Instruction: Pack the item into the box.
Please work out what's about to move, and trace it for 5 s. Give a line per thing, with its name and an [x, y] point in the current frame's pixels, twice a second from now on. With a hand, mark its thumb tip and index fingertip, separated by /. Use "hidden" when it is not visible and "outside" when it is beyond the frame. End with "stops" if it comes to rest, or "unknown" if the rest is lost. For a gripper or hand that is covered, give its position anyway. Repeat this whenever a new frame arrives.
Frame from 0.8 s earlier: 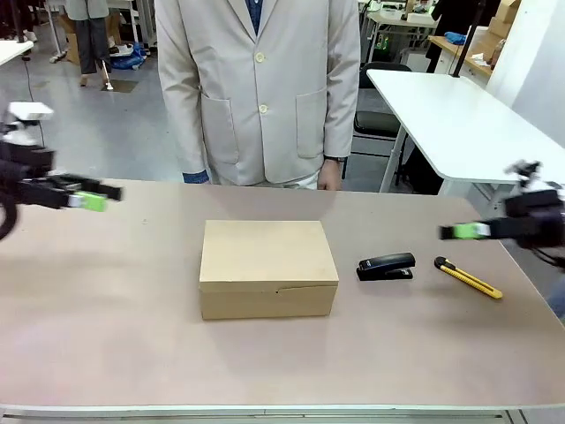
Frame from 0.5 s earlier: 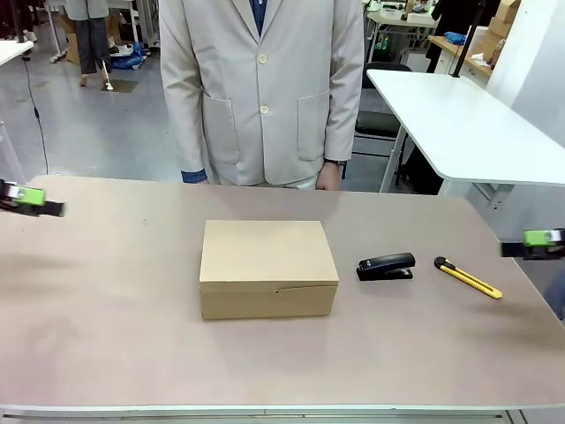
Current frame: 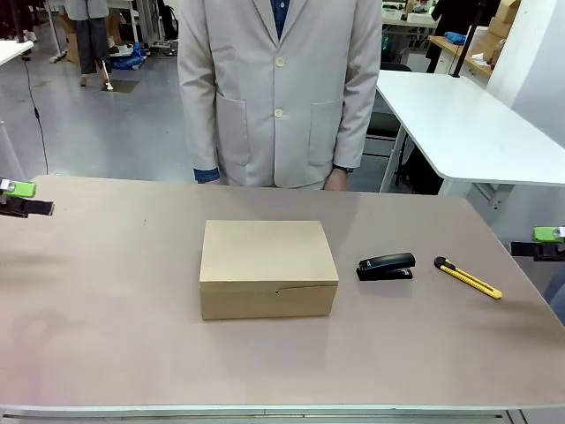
brown cardboard box: [267, 269] [267, 269] [267, 269] [268, 267] [270, 254] stops
hand on the left: [223, 196]/[218, 206] [232, 187]/[229, 199] [233, 158]/[225, 171] [207, 202]/[193, 237] [196, 206]/[181, 224] [202, 236]/[200, 269] [218, 210]/[211, 246] [231, 194]/[221, 216] [237, 197]/[228, 212] [239, 201]/[229, 214] [252, 201]/[253, 208]
hand on the right: [324, 194]/[329, 205] [334, 190]/[337, 201] [340, 164]/[342, 179] [334, 213]/[341, 240] [300, 175]/[297, 188] [283, 166]/[270, 179] [306, 187]/[315, 216] [316, 198]/[325, 225] [313, 204]/[316, 222] [308, 208]/[315, 223] [295, 205]/[292, 213]

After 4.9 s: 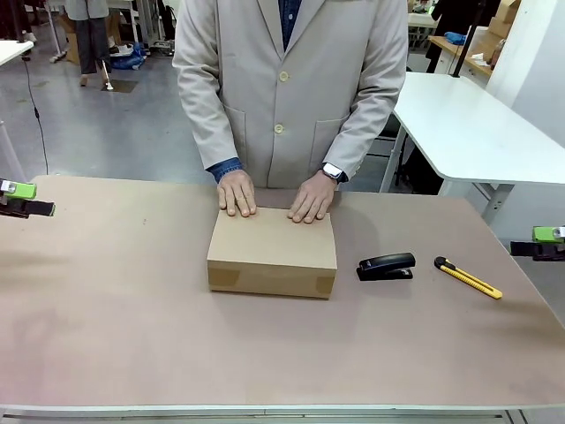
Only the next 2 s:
hand on the left: [252, 204]/[253, 212] [254, 189]/[250, 193] [245, 183]/[239, 189] [230, 188]/[225, 200] outside
hand on the right: [294, 208]/[290, 216] [299, 194]/[300, 202] [309, 187]/[314, 196] [321, 191]/[327, 203] [322, 194]/[328, 206]

